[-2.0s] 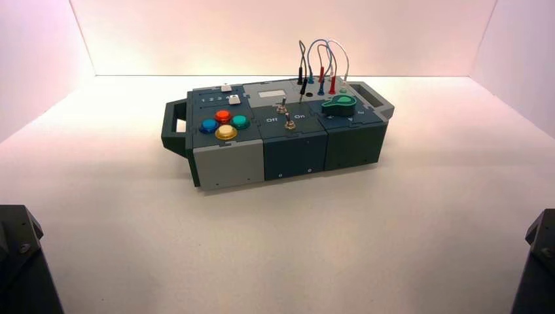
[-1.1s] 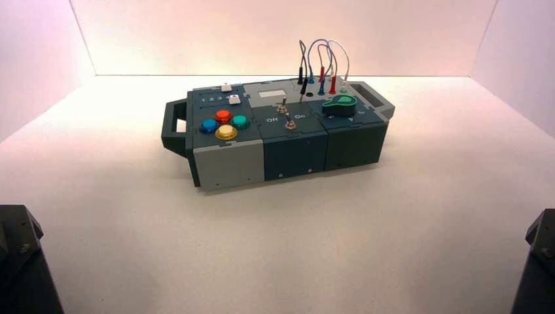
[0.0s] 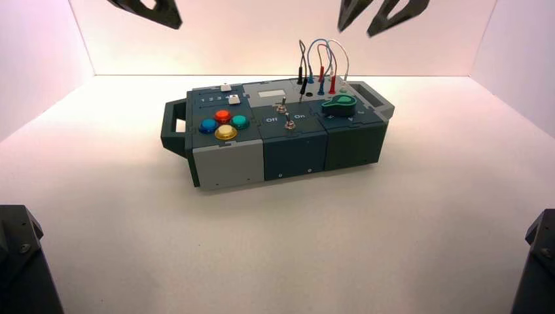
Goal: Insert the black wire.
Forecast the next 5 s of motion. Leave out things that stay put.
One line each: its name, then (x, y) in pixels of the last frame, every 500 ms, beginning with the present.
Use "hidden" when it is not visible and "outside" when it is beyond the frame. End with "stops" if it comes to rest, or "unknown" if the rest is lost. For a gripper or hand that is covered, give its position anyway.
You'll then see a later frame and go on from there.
robot's right gripper: (375, 7) (346, 35) (326, 60) (320, 57) (319, 60) (317, 61) (317, 63) (318, 63) (320, 59) (324, 52) (324, 53)

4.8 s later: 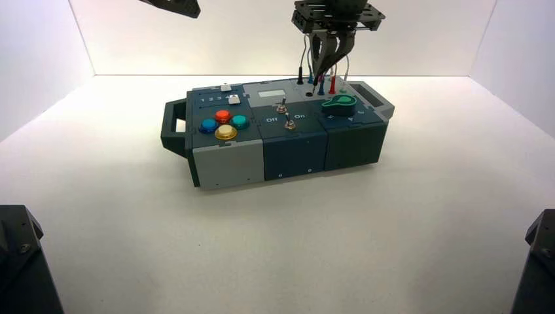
robot's right gripper: (325, 53) (323, 51) (322, 54) (321, 53) (320, 57) (320, 57) (320, 57) (320, 58) (317, 60) (317, 62) (316, 67)

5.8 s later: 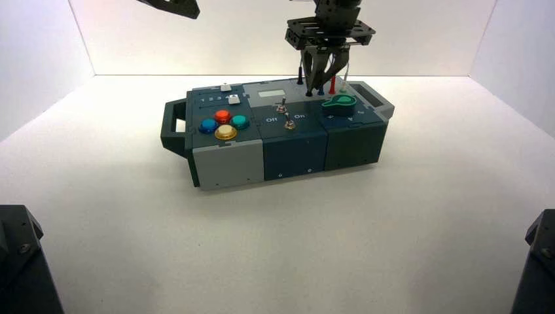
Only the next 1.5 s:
robot's right gripper: (319, 68) (323, 52) (330, 39) (347, 31)

